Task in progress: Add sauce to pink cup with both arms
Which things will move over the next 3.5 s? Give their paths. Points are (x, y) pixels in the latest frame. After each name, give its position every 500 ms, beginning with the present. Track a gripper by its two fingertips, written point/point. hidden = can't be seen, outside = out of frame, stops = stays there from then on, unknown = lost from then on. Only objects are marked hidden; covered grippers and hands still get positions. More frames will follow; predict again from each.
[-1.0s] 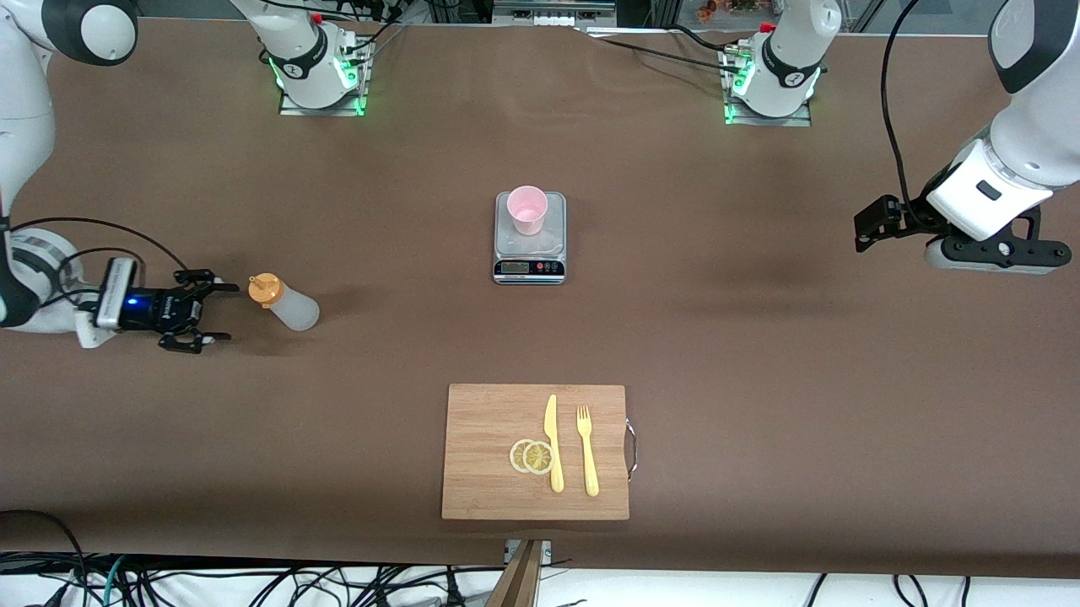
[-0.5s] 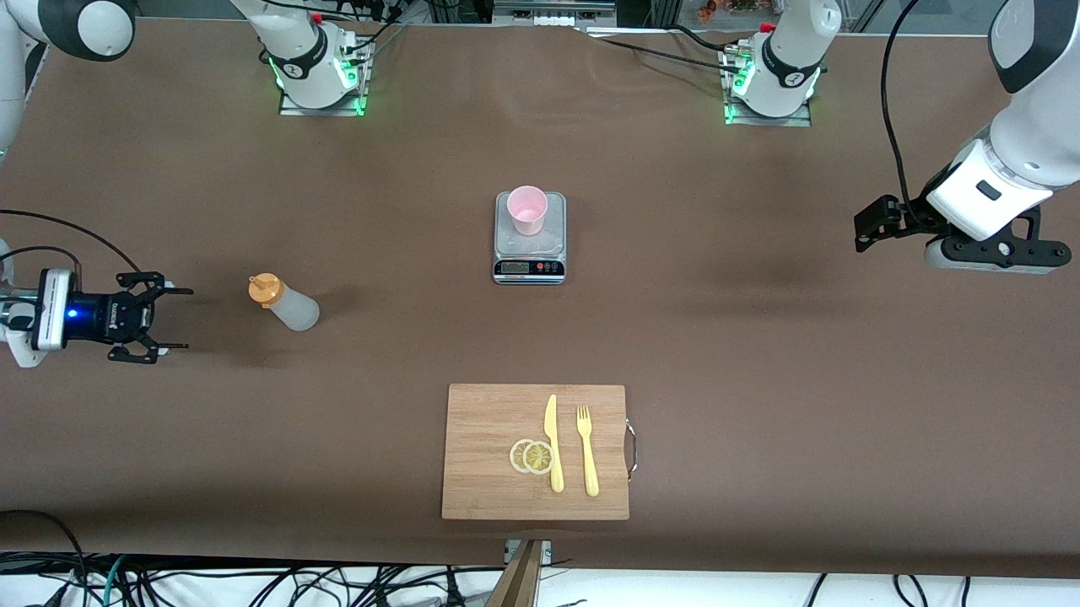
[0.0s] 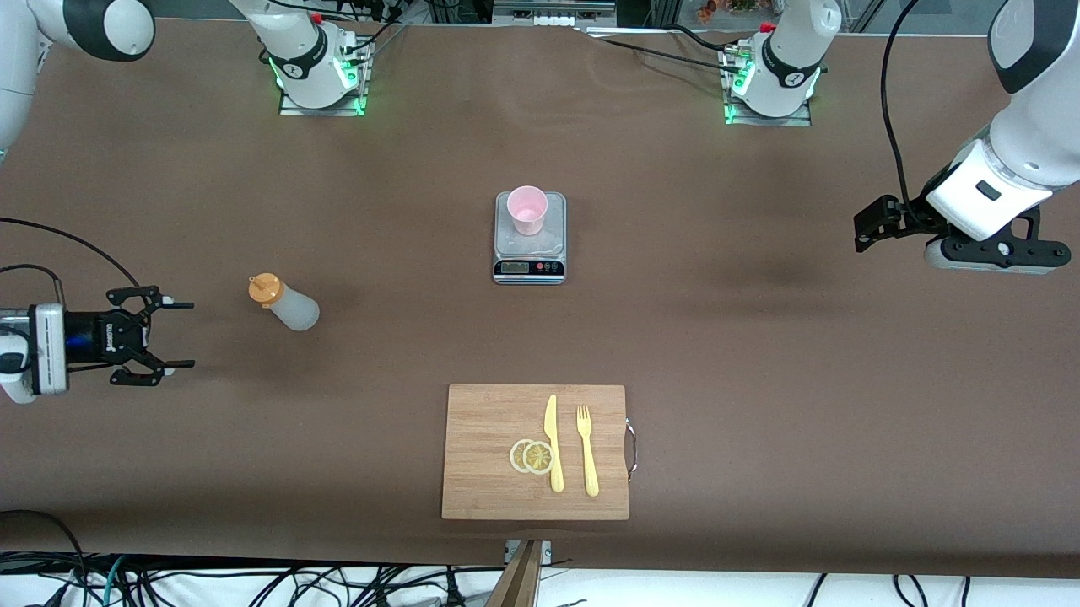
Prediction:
robot's left gripper: (860, 245)/(925, 249) (860, 245)/(925, 249) (866, 246)/(933, 251) (857, 244)/(925, 250) (859, 238)/(926, 244) (853, 223)/(918, 228) (847, 210)/(912, 217) (850, 205)/(913, 212)
robot's right gripper: (196, 361)/(195, 308) (197, 352)/(207, 301) (194, 322)/(225, 282) (166, 272)/(213, 251) (127, 240)/(184, 229) (74, 238)/(138, 232) (50, 214)/(119, 208) (94, 207)/(162, 202)

